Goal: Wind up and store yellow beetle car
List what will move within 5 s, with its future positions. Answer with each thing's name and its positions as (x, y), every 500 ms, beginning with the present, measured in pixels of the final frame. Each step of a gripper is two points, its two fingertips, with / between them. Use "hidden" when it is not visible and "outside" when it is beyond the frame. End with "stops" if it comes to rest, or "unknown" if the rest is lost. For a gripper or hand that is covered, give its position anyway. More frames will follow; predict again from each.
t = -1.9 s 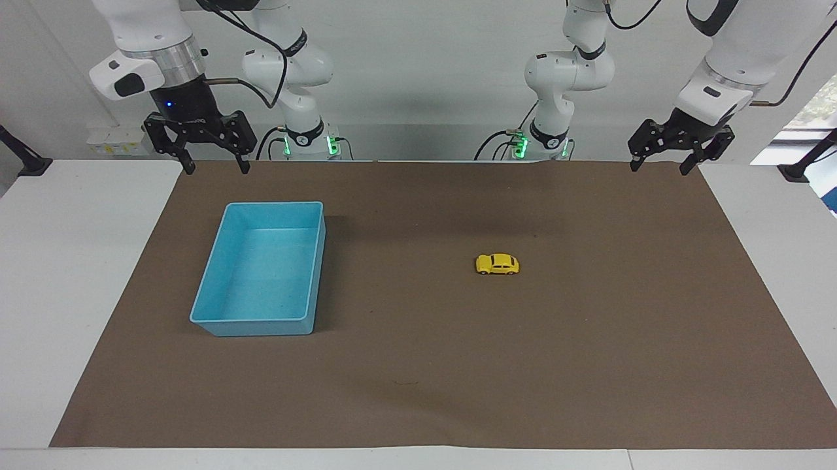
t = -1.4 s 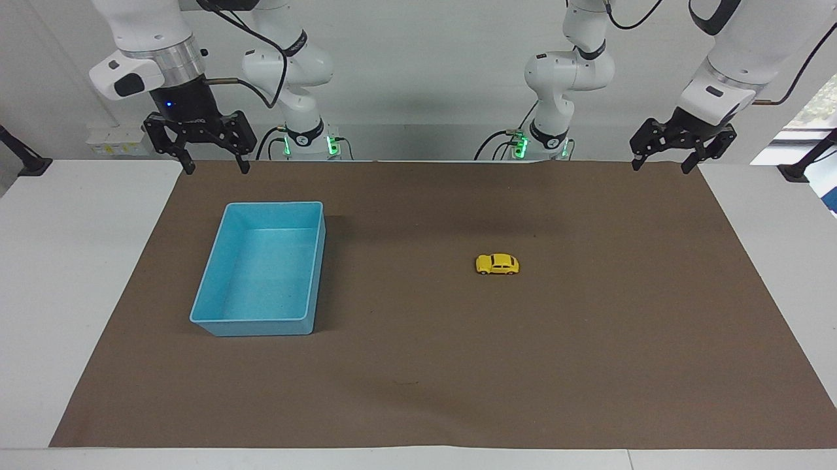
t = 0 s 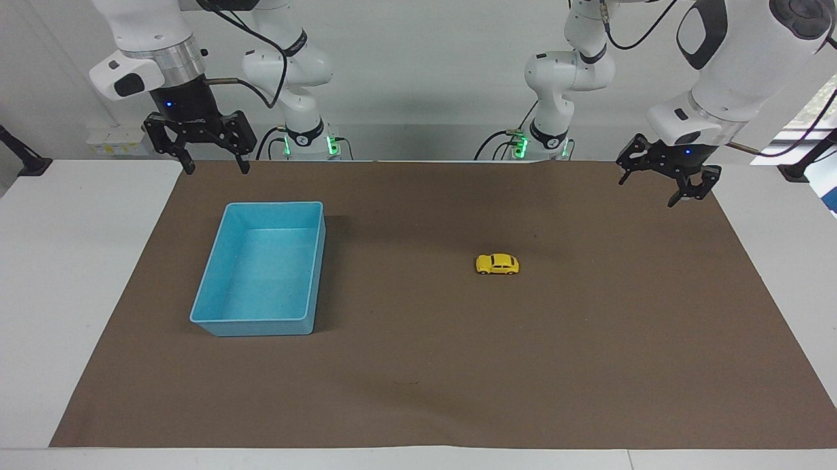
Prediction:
robot's left gripper: (626, 182)/(672, 201) (611, 190)/(647, 219) (596, 204)/(619, 238) (562, 234)/(574, 268) (525, 249)/(531, 281) (501, 251)/(507, 280) (496, 259)/(501, 277) (496, 261)/(500, 275) (507, 264)/(510, 278) (479, 255)/(481, 268) (481, 255)/(483, 268)

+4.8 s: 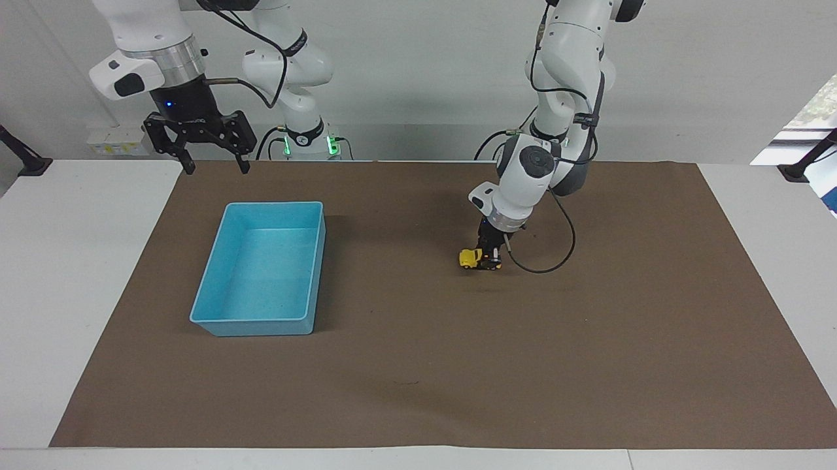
yellow toy beetle car: (480, 259) (495, 261) (517, 265) (539, 267) (544, 268) (478, 266) (357, 264) (343, 264) stops
robot's left gripper: (479, 254)/(481, 268) (494, 257)/(496, 271) (516, 260)/(519, 274) (540, 263)/(543, 277) (545, 263)/(549, 278) (561, 249)/(573, 280) (590, 248)/(622, 276) (623, 238)/(670, 253) (635, 206)/(682, 210) (636, 171)/(683, 175) (639, 174)/(686, 177)
robot's right gripper: (193, 170)/(244, 170) (193, 170)/(244, 170) (193, 170)/(244, 170) (193, 170)/(244, 170) (193, 170)/(244, 170) (193, 170)/(244, 170) (208, 158)/(258, 157) (227, 150)/(275, 137) (254, 159)/(292, 133) (293, 186)/(321, 156) (318, 222)/(333, 190)

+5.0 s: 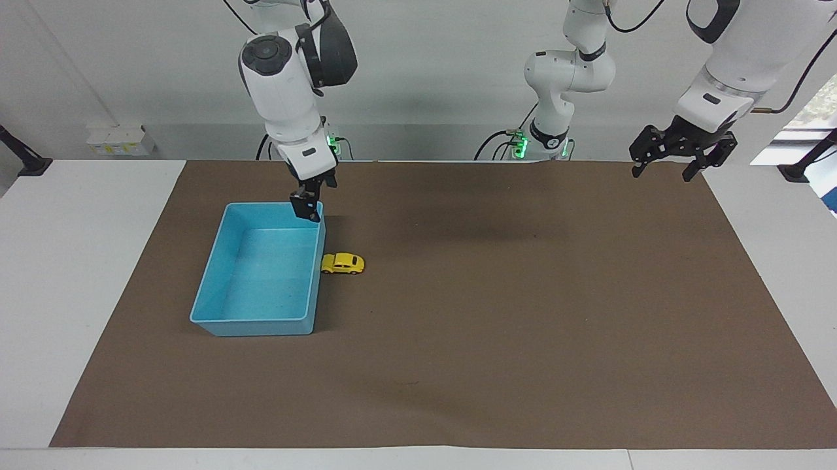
yellow toy beetle car: (343, 264) (343, 264) (343, 264) (343, 264) (343, 263) (345, 259) (342, 244) (314, 241) (272, 244) (269, 246) (273, 252)
robot's right gripper: (317, 221)/(332, 189) (333, 243)/(341, 212) (335, 258)/(342, 228) (343, 275)/(347, 246) (349, 275)/(350, 257) (353, 270)/(354, 254) (364, 256)/(367, 239) (321, 251)/(325, 234) (274, 255)/(278, 237) (276, 257)/(279, 240) (280, 263)/(282, 247)

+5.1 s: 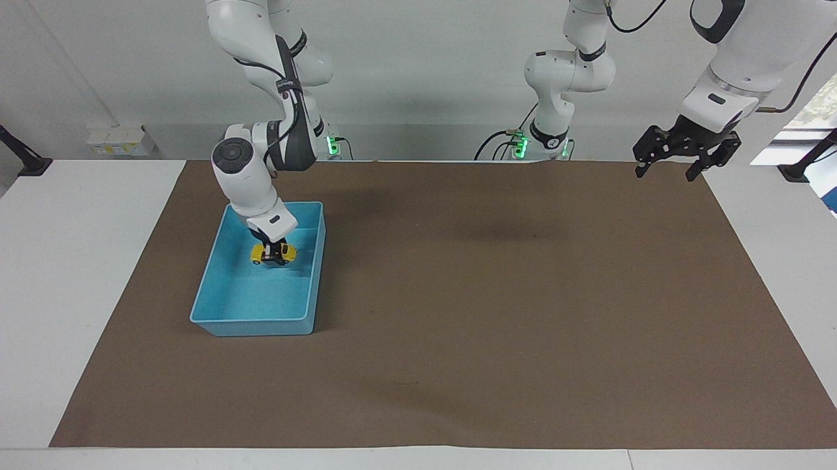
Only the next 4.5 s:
yellow toy beetle car: (273, 253) (276, 261) (267, 262) (254, 261) stops
robot's right gripper: (280, 264)/(283, 248) (284, 271)/(286, 254) (279, 275)/(283, 244) (269, 257)/(284, 225) (250, 238)/(279, 208) (233, 202)/(275, 182) (217, 180)/(266, 169) (217, 161)/(267, 156) (213, 160)/(262, 156) (209, 159)/(259, 156)

